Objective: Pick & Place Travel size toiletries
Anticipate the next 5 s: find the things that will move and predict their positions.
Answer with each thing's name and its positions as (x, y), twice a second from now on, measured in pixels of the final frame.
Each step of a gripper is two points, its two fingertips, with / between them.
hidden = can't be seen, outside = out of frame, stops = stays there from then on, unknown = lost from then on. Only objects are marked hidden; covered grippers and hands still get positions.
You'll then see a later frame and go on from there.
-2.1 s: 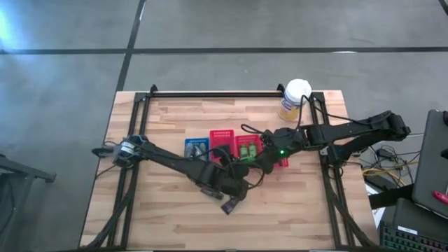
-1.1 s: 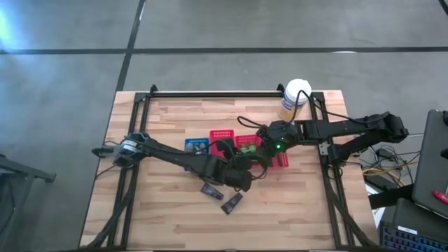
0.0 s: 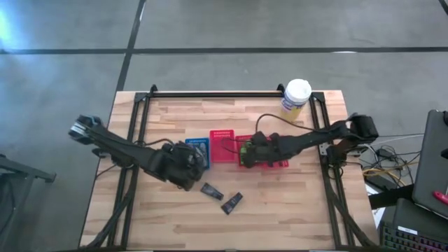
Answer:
dark toiletry tube: (212, 191) (212, 191) (212, 191) (212, 191) (212, 191) hidden (220, 144) hidden (222, 147) stops
robot's left gripper: (189, 153)/(200, 160) (195, 169)/(199, 182) (218, 188)/(213, 202) (223, 190)/(219, 202) (226, 190)/(225, 196) (228, 132)/(233, 134) (221, 132)/(227, 132) (233, 144)/(238, 150) (232, 173)/(237, 181) (233, 183)/(240, 190) (234, 187)/(243, 196)
robot's right gripper: (251, 149)/(255, 146) (245, 153)/(254, 144) (260, 167)/(267, 152) (272, 167)/(279, 155) (273, 165)/(279, 154) (273, 156)/(280, 147) (272, 156)/(281, 145) (271, 157)/(281, 145) (272, 159)/(281, 146) stops

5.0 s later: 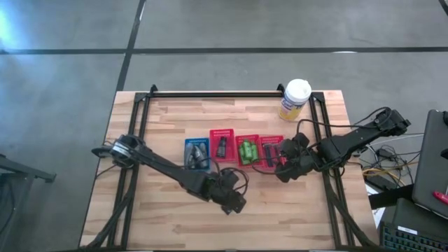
dark toiletry tube: (232, 203) (232, 203) (232, 203) (230, 200) (226, 188) (222, 169) (218, 150) (217, 146) stops
robot's left gripper: (234, 187)/(243, 196) (231, 188)/(241, 198) (234, 191)/(242, 201) (236, 192)/(240, 197) (234, 161)/(239, 165) (221, 133)/(226, 134) (217, 132)/(224, 133) (220, 136)/(226, 142) (225, 135)/(227, 139) (180, 58)/(183, 60) (165, 46)/(168, 49)
robot's right gripper: (273, 162)/(281, 148) (279, 162)/(287, 148) (279, 162)/(287, 148) (280, 161)/(287, 149) (287, 149)/(294, 139) (282, 151)/(292, 139) (280, 153)/(290, 141) (278, 161)/(283, 148) (245, 151)/(247, 140) (258, 79)/(267, 72) (296, 69)/(307, 62)

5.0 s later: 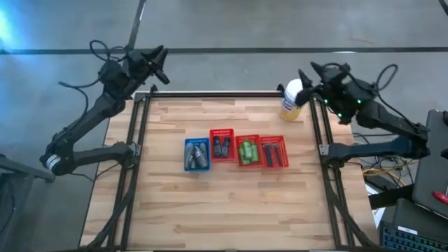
robot's left gripper: (165, 46)/(168, 49) (152, 56)/(156, 59) (118, 72)/(122, 74) (104, 86)/(109, 87) (125, 95)/(129, 96) (124, 95)/(128, 96) (131, 94)/(135, 96) stops
robot's right gripper: (296, 69)/(307, 62) (288, 88)/(300, 81) (276, 92)/(292, 82) (275, 91)/(290, 84) (275, 91)/(288, 84) (276, 91)/(287, 85) (276, 91)/(286, 86) (276, 91)/(286, 85) (275, 92)/(287, 85) (274, 92)/(289, 84) (275, 111)/(277, 95)

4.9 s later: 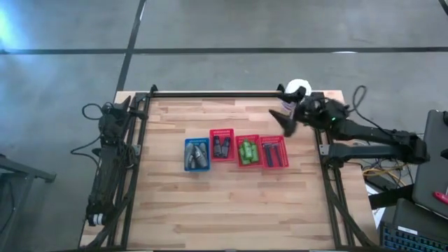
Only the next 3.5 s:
robot's right gripper: (268, 105)/(275, 92) (318, 91)/(331, 75) (331, 82)/(349, 76) (320, 95)/(334, 93) (319, 97)/(333, 96) stops

